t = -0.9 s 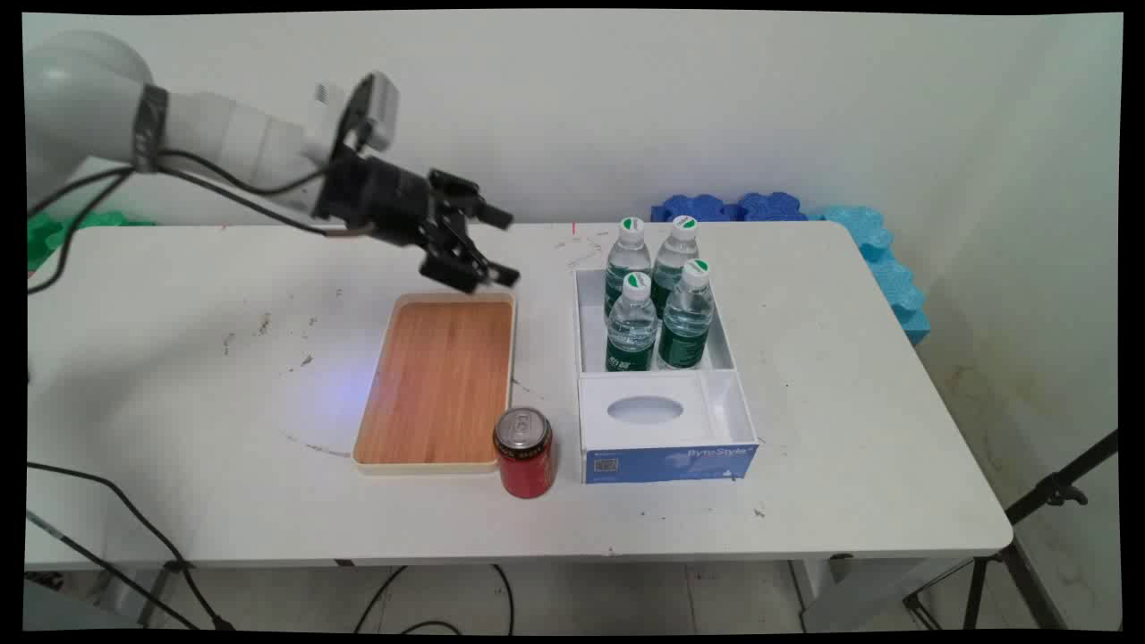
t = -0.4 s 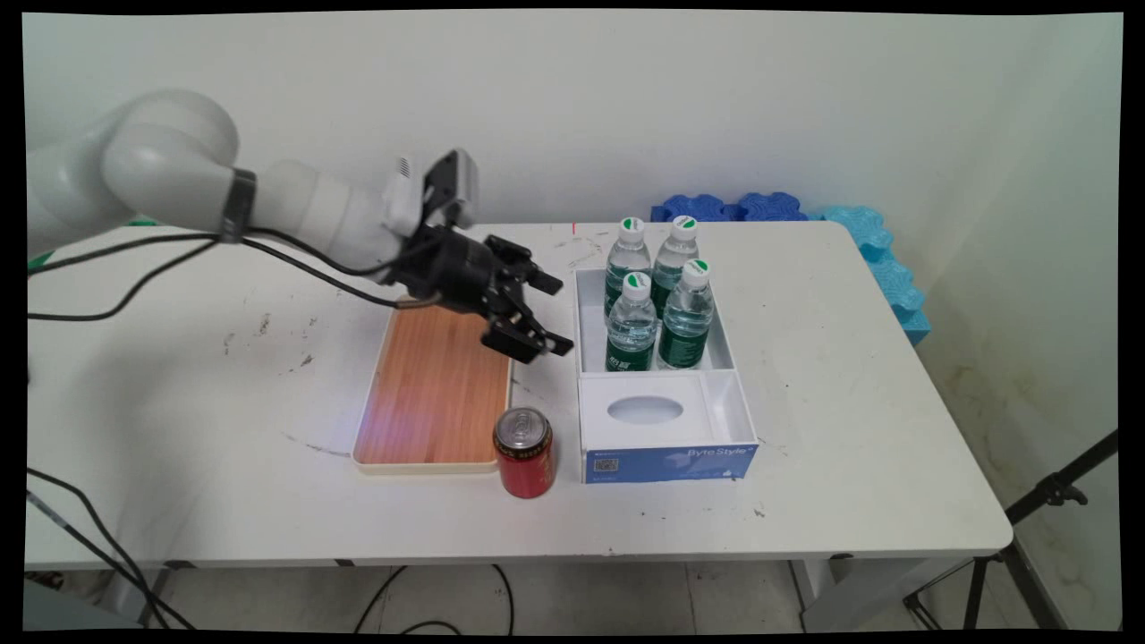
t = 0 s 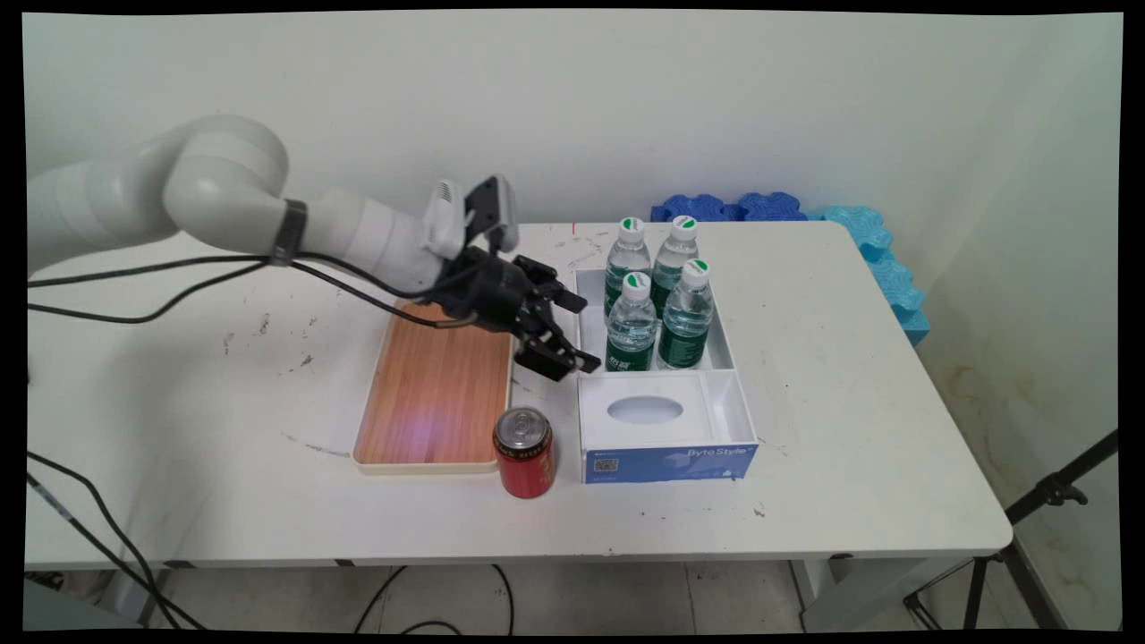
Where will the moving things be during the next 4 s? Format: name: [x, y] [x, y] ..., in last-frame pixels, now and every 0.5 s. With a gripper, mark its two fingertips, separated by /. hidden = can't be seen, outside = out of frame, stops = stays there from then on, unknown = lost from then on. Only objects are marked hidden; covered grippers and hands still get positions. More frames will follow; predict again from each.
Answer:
clear water bottle with green label: [632, 329] [632, 329] [636, 329] [633, 318] [587, 285] [503, 282] [453, 326] [450, 358] [459, 369]
black robot gripper: [598, 365]/[585, 304] [623, 360]/[609, 303] [642, 347]/[629, 307] [640, 335]/[629, 298] [593, 301]/[584, 264] [501, 298]/[496, 259] [452, 341]/[451, 300] [447, 371]/[447, 328] [457, 388]/[454, 330]

